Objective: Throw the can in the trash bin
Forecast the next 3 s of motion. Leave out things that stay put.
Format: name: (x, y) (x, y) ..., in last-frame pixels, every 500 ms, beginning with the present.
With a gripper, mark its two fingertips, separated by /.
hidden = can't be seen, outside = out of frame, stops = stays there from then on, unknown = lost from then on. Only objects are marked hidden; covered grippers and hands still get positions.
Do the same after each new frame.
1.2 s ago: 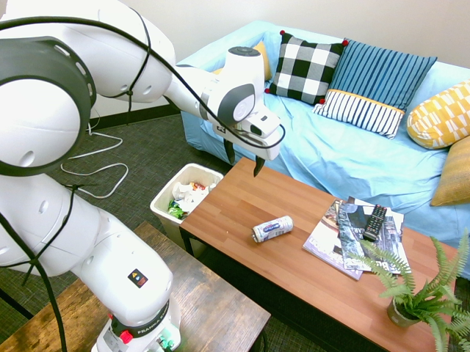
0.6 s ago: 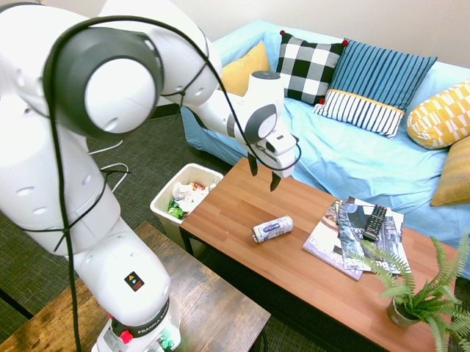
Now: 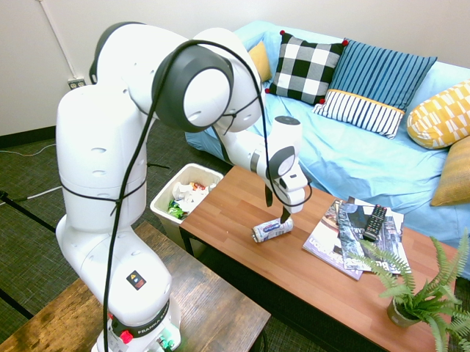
silver and blue drink can: (272, 230) (272, 230) (270, 225) (251, 194) (232, 163) (213, 144) (191, 151)
gripper: (282, 221)/(270, 205) (279, 236)/(268, 221) (280, 237)/(269, 222) (278, 235)/(269, 222) (270, 184)/(266, 180) (201, 144)/(197, 142) (190, 153)/(186, 152)

